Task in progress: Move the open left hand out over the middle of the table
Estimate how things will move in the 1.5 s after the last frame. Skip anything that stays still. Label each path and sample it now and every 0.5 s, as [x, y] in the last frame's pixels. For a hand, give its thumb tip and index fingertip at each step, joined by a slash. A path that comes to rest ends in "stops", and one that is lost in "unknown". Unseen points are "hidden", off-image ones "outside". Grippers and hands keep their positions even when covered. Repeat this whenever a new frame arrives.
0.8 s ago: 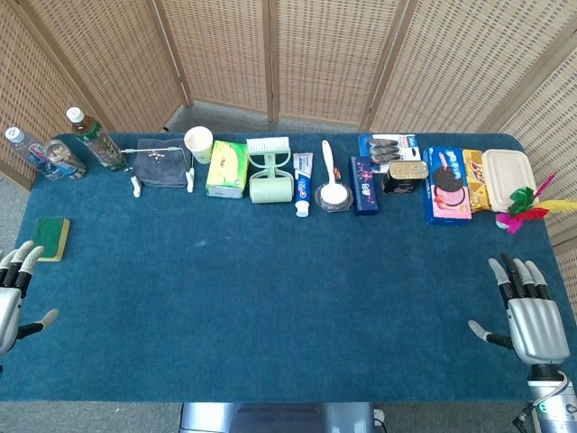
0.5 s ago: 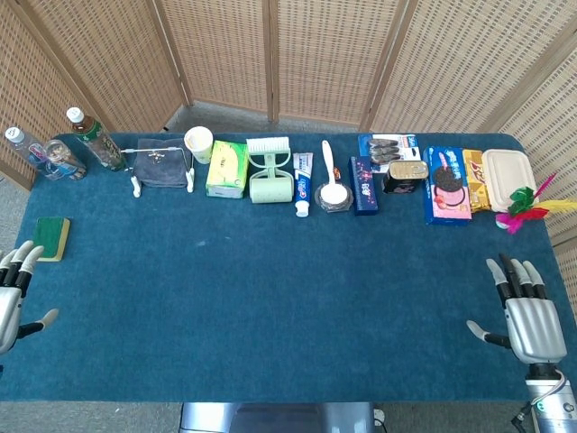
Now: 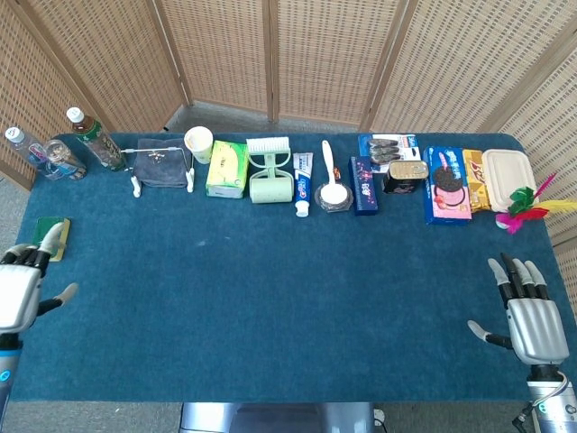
left hand: [76, 285]/[61, 224] [142, 266]/[160, 215] [193, 295]/[230, 266] [233, 318]/[285, 308]
right hand: [469, 322]/[490, 260] [470, 320]/[491, 259] [474, 318]/[498, 257] [478, 317]/[504, 255]

